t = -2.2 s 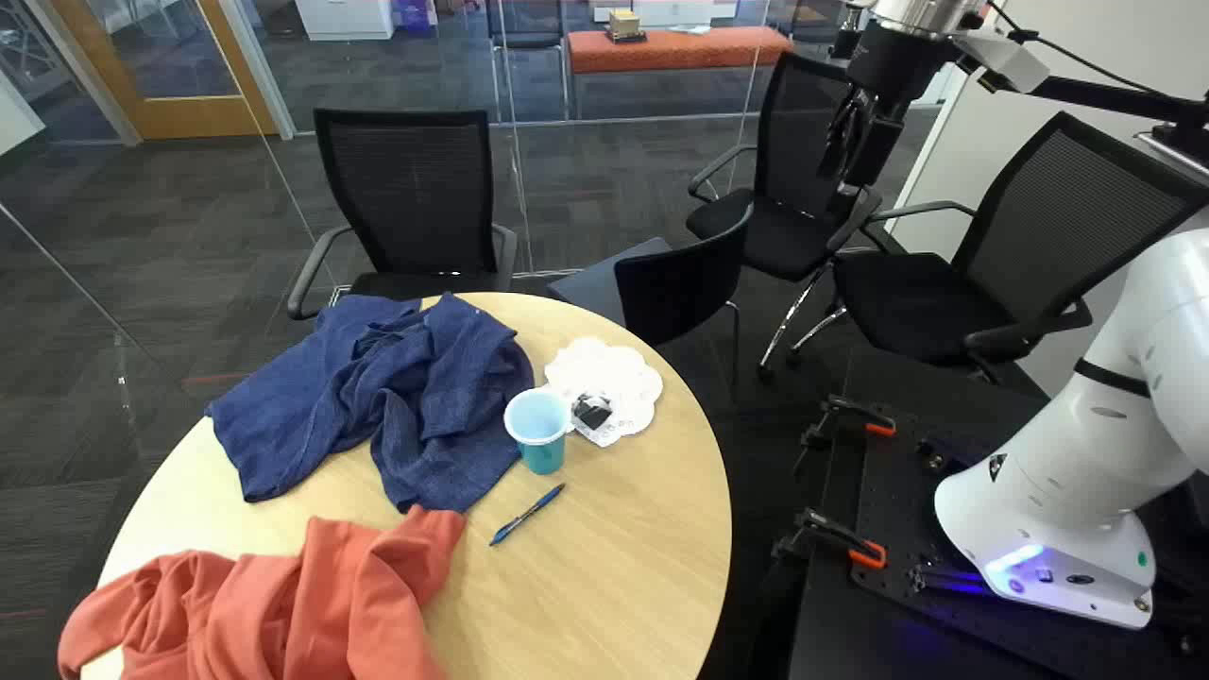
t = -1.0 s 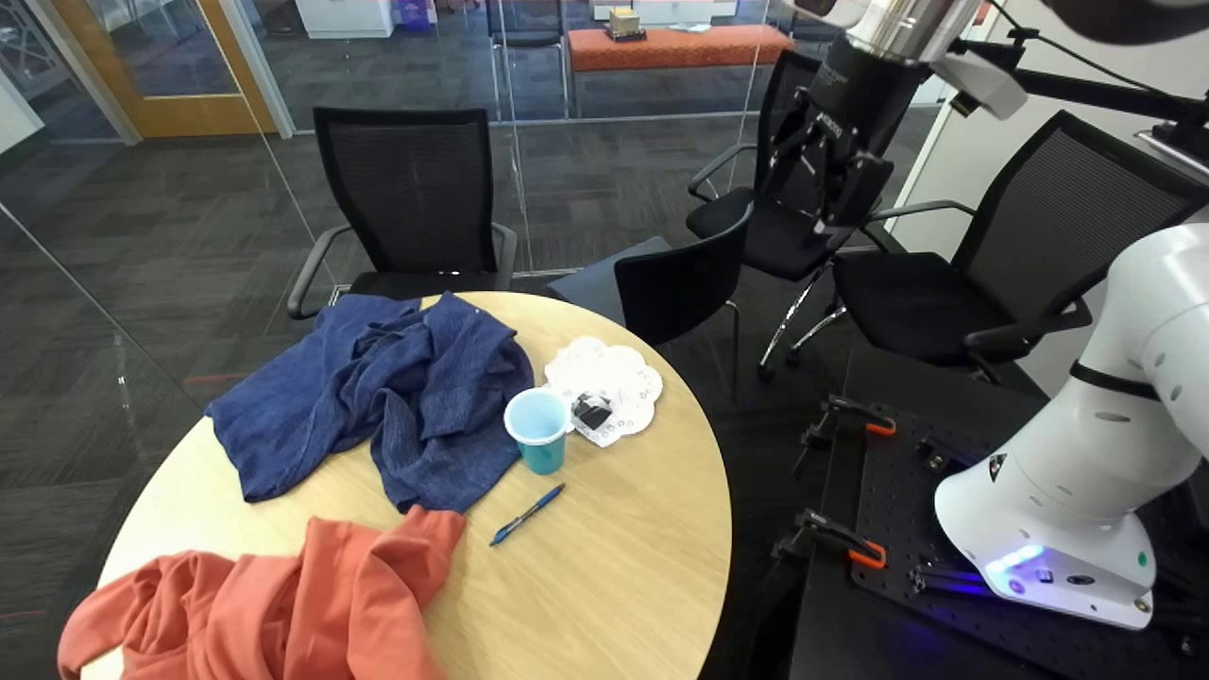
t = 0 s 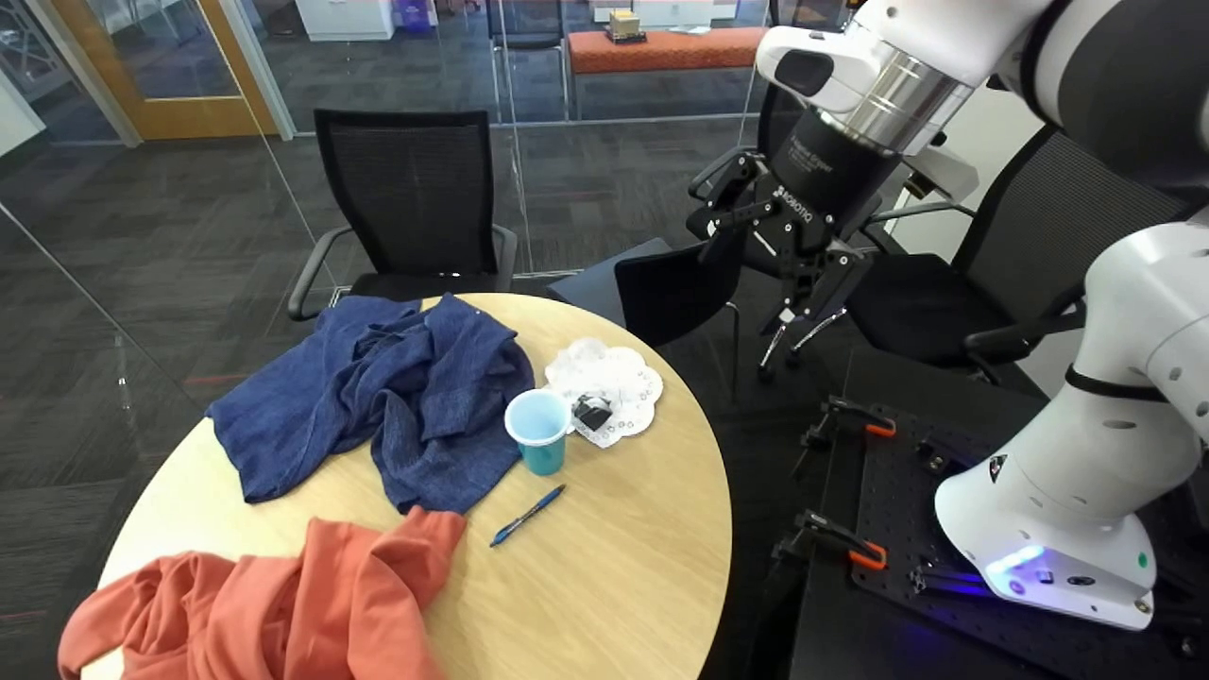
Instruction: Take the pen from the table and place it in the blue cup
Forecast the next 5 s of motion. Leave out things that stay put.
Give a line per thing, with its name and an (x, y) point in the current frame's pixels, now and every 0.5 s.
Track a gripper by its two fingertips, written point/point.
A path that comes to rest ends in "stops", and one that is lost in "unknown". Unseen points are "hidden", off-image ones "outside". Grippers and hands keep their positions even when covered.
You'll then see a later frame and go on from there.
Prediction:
gripper: (705, 261)/(758, 326) (700, 266)/(756, 332) (640, 318)/(706, 390) (572, 367)/(640, 434) (531, 407)/(595, 465) (523, 421)/(587, 477) (520, 424)/(582, 479) (510, 431)/(566, 482) (497, 459)/(548, 507) (486, 488)/(534, 532) (494, 494)/(537, 535)

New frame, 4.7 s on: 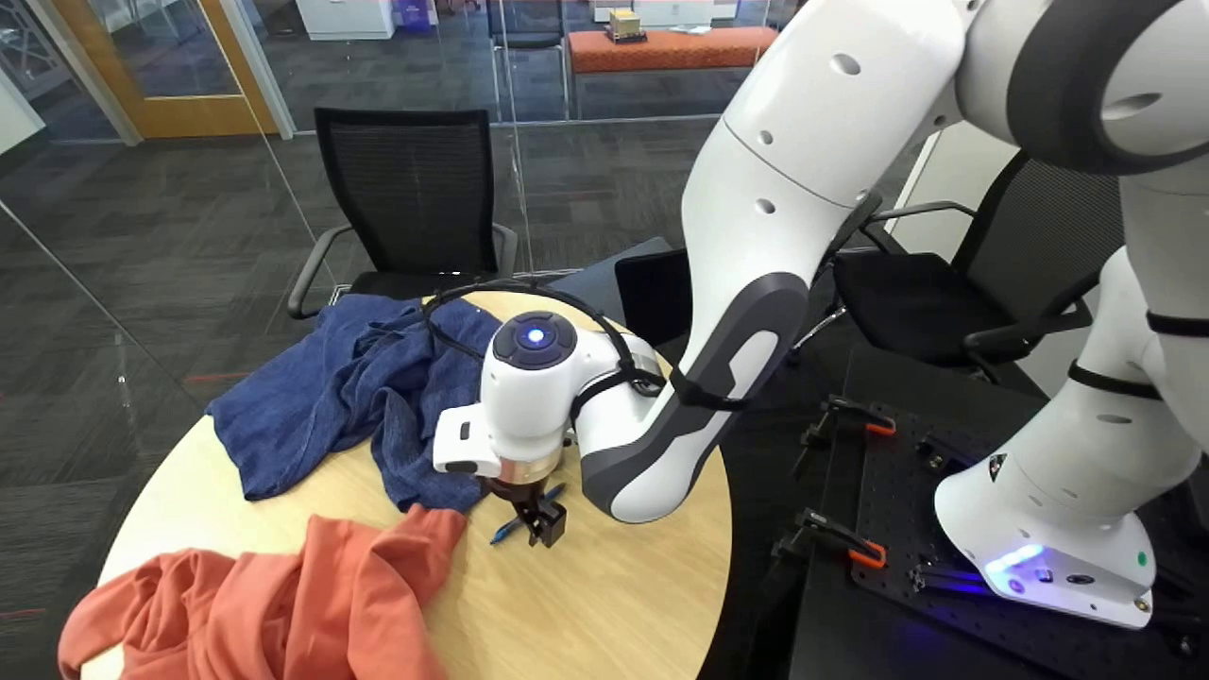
blue pen: (527, 514) (527, 514) (527, 514) (527, 514) (527, 514) (527, 515) (525, 515) (511, 496) (531, 459) (555, 405) (587, 348)
gripper: (487, 493)/(533, 536) (499, 493)/(541, 533) (501, 499)/(542, 538) (499, 501)/(539, 539) (500, 507)/(536, 542) (510, 521)/(524, 534) (513, 524)/(517, 529) (495, 502)/(500, 508) (502, 475)/(507, 481) (525, 415)/(529, 422) (562, 343)/(564, 350)

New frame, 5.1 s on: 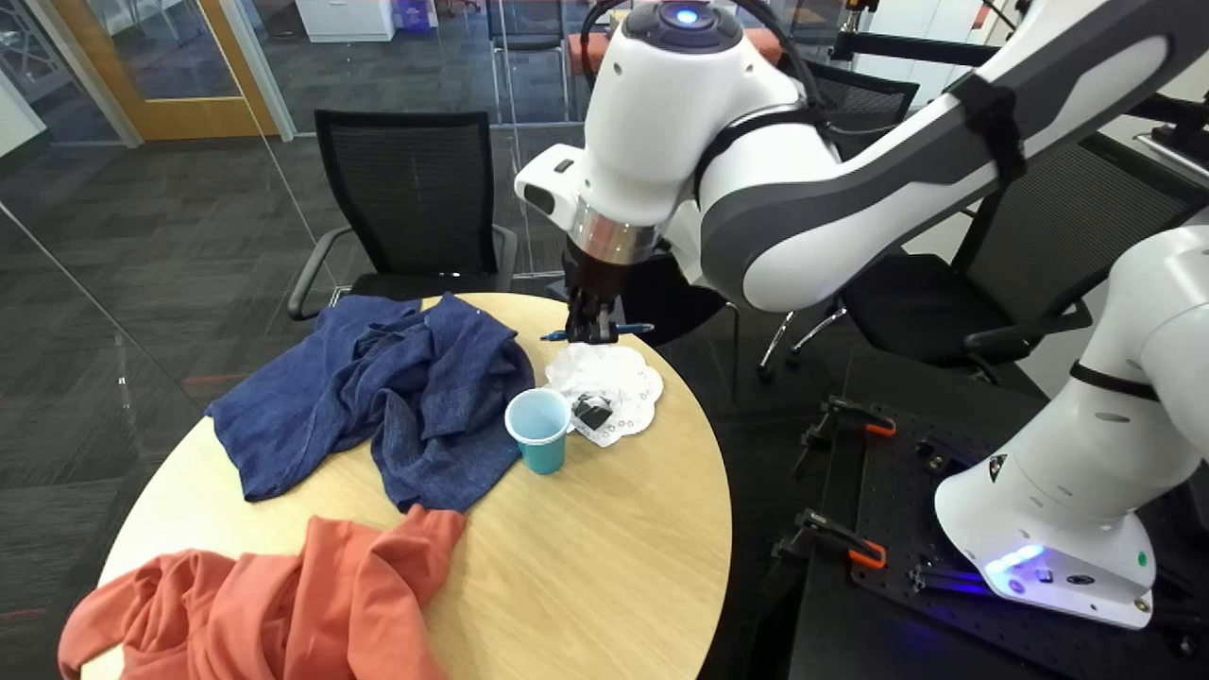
blue pen: (597, 332) (628, 285) (633, 283) (633, 283) (617, 283) (602, 289) (590, 296) (581, 302) (565, 319) (563, 321) (564, 311)
gripper: (572, 328)/(574, 335) (606, 276)/(606, 283) (610, 275)/(611, 282) (610, 276)/(610, 283) (595, 276)/(596, 283) (583, 282)/(585, 288) (576, 285)/(578, 291) (569, 293)/(573, 299) (555, 312)/(558, 318) (553, 314)/(557, 319) (556, 301)/(560, 306)

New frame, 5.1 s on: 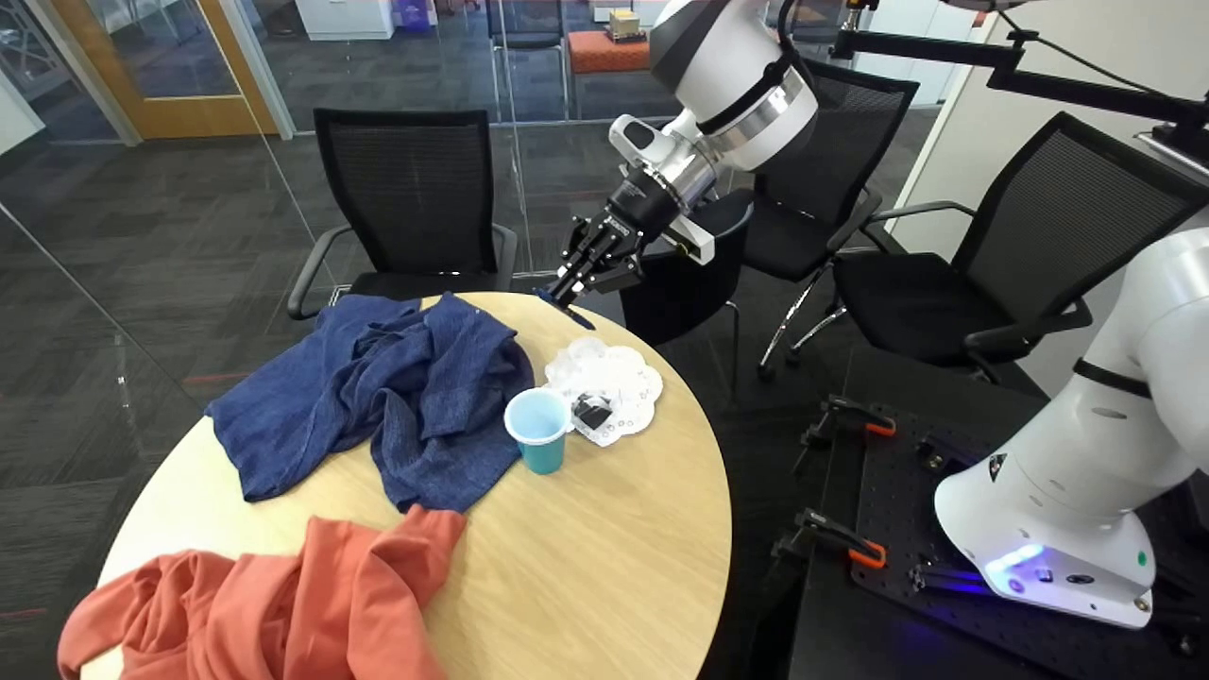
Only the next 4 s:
blue pen: (565, 308) (551, 325) (537, 342) (524, 362) (512, 383) (518, 398) (525, 413) (532, 428) (535, 434)
gripper: (554, 300)/(559, 305) (543, 314)/(548, 319) (529, 333)/(534, 338) (519, 361)/(523, 365) (504, 376)/(508, 380) (506, 388)/(510, 392) (518, 403)/(521, 407) (510, 391)/(525, 410) (488, 335)/(524, 377)

